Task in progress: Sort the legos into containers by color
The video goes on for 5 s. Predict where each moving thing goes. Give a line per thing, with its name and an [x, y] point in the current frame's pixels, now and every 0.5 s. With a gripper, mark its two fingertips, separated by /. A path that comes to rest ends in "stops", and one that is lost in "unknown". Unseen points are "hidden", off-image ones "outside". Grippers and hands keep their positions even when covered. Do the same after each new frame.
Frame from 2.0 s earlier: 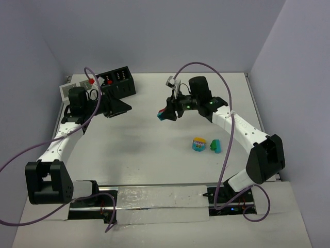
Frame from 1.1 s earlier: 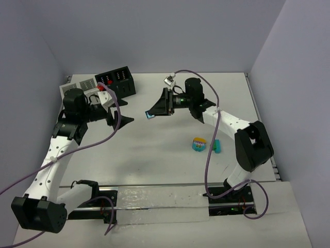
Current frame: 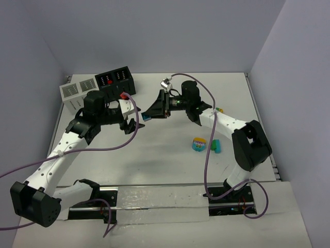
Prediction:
small teal lego brick: [146, 117] [144, 118] [144, 118] [144, 117] [143, 117] [142, 116] [141, 115] [141, 115] [111, 91] [76, 76] hidden
robot's left gripper: [141, 110]/[145, 125] [142, 109]/[146, 121] [144, 112]/[146, 119] [143, 114]/[145, 120] [138, 114]/[141, 118] [141, 116]/[142, 117] [141, 115]/[142, 117] [141, 115]/[142, 117] [102, 85]/[105, 85] [69, 74]/[76, 74] [68, 87]/[74, 86]
robot's right gripper: [144, 114]/[146, 116] [143, 115]/[145, 118] [142, 114]/[144, 116] [142, 111]/[145, 117] [157, 103]/[160, 104] [152, 118]/[150, 112] [147, 123]/[145, 119] [145, 121]/[144, 119] [146, 125]/[146, 123] [146, 120]/[148, 117] [148, 120]/[150, 117]

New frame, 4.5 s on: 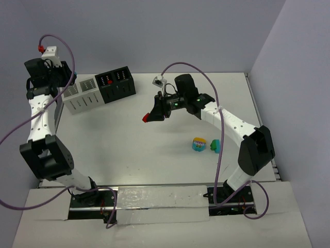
red lego brick: [146, 118] [148, 119] [148, 118] [145, 114] [140, 114] [139, 114] [138, 113] [138, 112] [137, 111] [126, 100] [101, 82]
robot's left gripper: [69, 76]/[76, 76] [68, 87]/[74, 86] [64, 89]/[75, 87] [81, 78]/[90, 79] [126, 110]/[130, 116] [128, 108]/[134, 120] [130, 105]/[138, 120] [133, 104]/[140, 116] [137, 109]/[140, 114] [126, 102]/[130, 105] [97, 80]/[100, 80]
robot's right gripper: [146, 120]/[148, 117] [148, 120]/[150, 117] [148, 120]/[150, 117] [146, 115]/[148, 113] [140, 115]/[141, 114] [139, 115]/[140, 116] [139, 113]/[139, 114] [138, 112]/[139, 114] [137, 111]/[138, 113] [150, 98]/[153, 104] [178, 92]/[188, 91]

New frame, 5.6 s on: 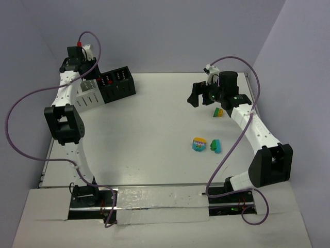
red lego brick: [98, 78] [108, 81] hidden hidden hidden hidden hidden hidden hidden hidden hidden
teal oval printed lego: [199, 146] [199, 146] [199, 146] [199, 146] [199, 146] [183, 136] [158, 125] [153, 125] [153, 125] [151, 126] [147, 131]
yellow oval lego: [200, 141] [200, 141] [200, 141] [200, 141] hidden hidden hidden hidden hidden hidden [150, 126]
robot's left gripper: [98, 77]/[102, 76] [96, 76]/[107, 75] [96, 67]/[112, 68] [104, 82]/[119, 86] [115, 101]/[128, 104] [125, 113]/[136, 112] [138, 120]/[148, 118] [146, 121]/[153, 120] [151, 123]/[154, 123] [145, 122]/[148, 123] [144, 128]/[145, 132]
robot's right gripper: [188, 100]/[202, 95] [190, 108]/[204, 101] [194, 126]/[205, 116] [198, 151]/[203, 137] [197, 152]/[201, 139] [186, 142]/[190, 131] [153, 131]/[157, 119] [152, 130]/[157, 118] [151, 129]/[156, 117] [156, 131]/[162, 116] [156, 134]/[157, 123]

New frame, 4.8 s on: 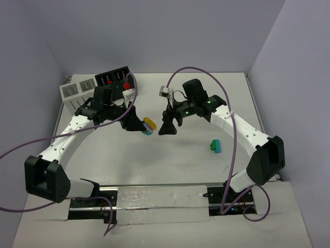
teal oval printed lego: [147, 128] [147, 134] [148, 136] [126, 121] [102, 104] [78, 88] [66, 87] [69, 92] hidden hidden hidden
yellow oval lego: [150, 123] [151, 130] [152, 132] [158, 122] [163, 112] [169, 102] [168, 103] [167, 103] [163, 108] [153, 115] [151, 117]
robot's left gripper: [144, 126]/[146, 129] [145, 132]/[146, 136] [146, 133]/[147, 137] [146, 133]/[147, 138] [122, 131]/[125, 134] [74, 87]/[81, 88] [62, 86]/[68, 86] [60, 87]/[73, 87] [92, 80]/[104, 82] [135, 108]/[143, 107] [143, 113]/[150, 112]
robot's right gripper: [158, 133]/[162, 120] [153, 133]/[154, 124] [152, 133]/[151, 127] [151, 132]/[151, 129] [166, 105]/[168, 102] [167, 101]/[170, 99] [165, 103]/[168, 100] [165, 104]/[168, 101] [159, 109]/[162, 106] [151, 116]/[154, 111] [148, 118]/[151, 112]

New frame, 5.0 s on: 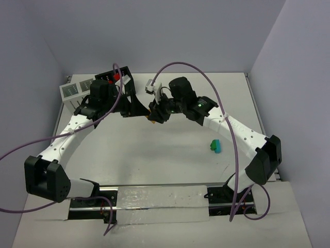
yellow oval lego: [151, 117] [146, 114] [136, 96] [122, 68] [121, 75] hidden hidden hidden hidden hidden hidden
robot's left gripper: [144, 114]/[150, 112] [149, 113]/[151, 113] [129, 91]/[131, 91] [120, 63]/[124, 63] [117, 71]/[123, 71] [112, 59]/[124, 58] [118, 63]/[128, 68] [130, 81]/[138, 87] [130, 83]/[138, 88] [130, 83]/[138, 88] [130, 88]/[138, 92]
robot's right gripper: [148, 118]/[151, 112] [147, 118]/[150, 112] [160, 108]/[170, 96] [183, 101]/[196, 95] [188, 101]/[201, 96] [199, 102]/[214, 97] [219, 109]/[229, 102] [220, 118]/[225, 109] [218, 116]/[222, 108] [218, 116]/[220, 110] [217, 116]/[219, 112]

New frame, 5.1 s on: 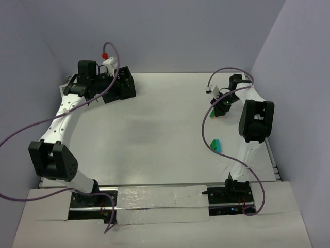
green sloped lego: [213, 113] [166, 104] [144, 112] [141, 116] [140, 119] [138, 119] [103, 91] hidden hidden hidden hidden
small yellow lego brick: [217, 113] hidden hidden hidden hidden hidden hidden hidden hidden [158, 118] [156, 112]
robot's left gripper: [126, 92]/[135, 94] [114, 98]/[124, 98] [124, 114]/[131, 112] [136, 116]/[141, 115] [140, 116]/[142, 116] [138, 115]/[140, 115] [99, 86]/[104, 85] [85, 75]/[91, 74] [82, 78]/[87, 77] [80, 77]/[89, 76] [84, 71]/[95, 70]
robot's right gripper: [215, 116]/[217, 111] [167, 103]/[168, 96] [147, 116]/[148, 109] [144, 122]/[144, 115] [143, 123]/[144, 116] [143, 122]/[144, 115] [154, 126]/[155, 120] [157, 123]/[159, 116] [158, 122]/[160, 115] [157, 120]/[159, 113] [155, 114]/[157, 108]

